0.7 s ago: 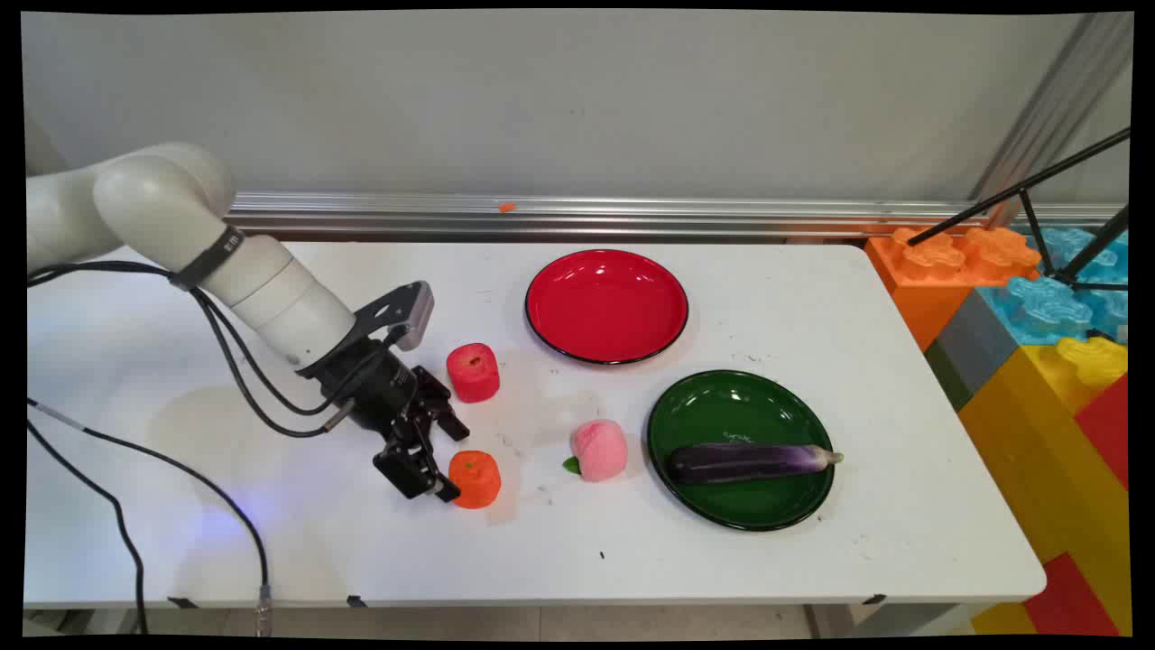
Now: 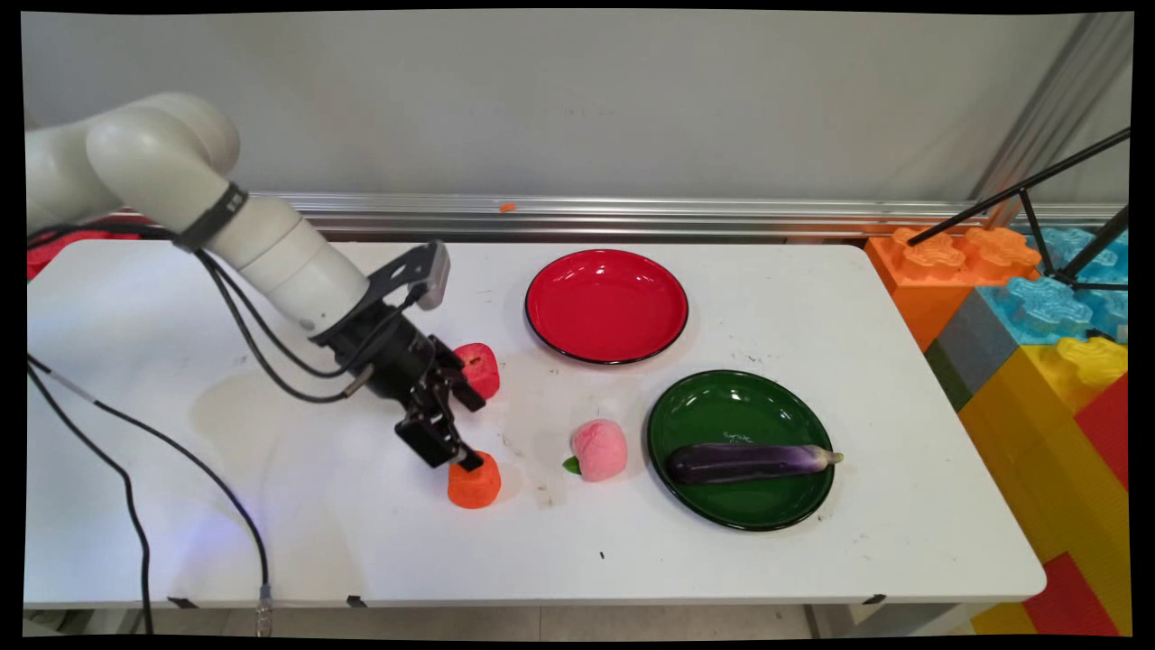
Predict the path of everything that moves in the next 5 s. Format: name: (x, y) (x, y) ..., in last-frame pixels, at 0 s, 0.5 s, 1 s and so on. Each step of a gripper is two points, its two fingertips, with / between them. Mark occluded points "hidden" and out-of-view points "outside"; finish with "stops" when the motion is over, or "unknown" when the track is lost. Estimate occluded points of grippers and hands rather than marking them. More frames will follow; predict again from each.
black robot gripper: (476, 464)/(480, 404) (540, 443)/(535, 382) (603, 422)/(590, 360) (654, 425)/(638, 364) (695, 439)/(682, 376) (703, 461)/(694, 398) (708, 477)/(701, 412) (713, 491)/(708, 424) (715, 492)/(709, 428) (714, 485)/(709, 436) (715, 471)/(713, 442)

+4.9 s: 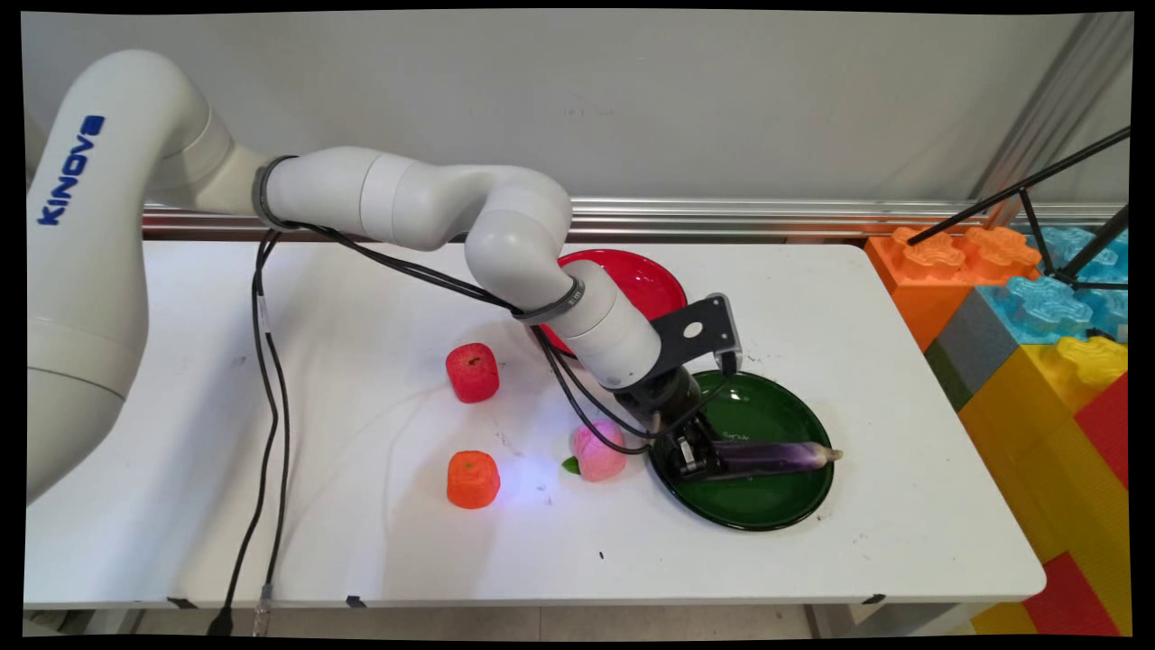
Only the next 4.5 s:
purple eggplant: (747, 459) (763, 444) (770, 428) (725, 398) (680, 368) (603, 367) (547, 374) (540, 389) (545, 404) (541, 412)
black robot gripper: (711, 475)/(709, 446) (726, 460)/(723, 431) (734, 444)/(728, 415) (687, 415)/(682, 387) (641, 386)/(635, 359) (563, 379)/(562, 354) (509, 385)/(511, 359) (506, 400)/(508, 375) (510, 415)/(512, 389) (507, 422)/(509, 397)

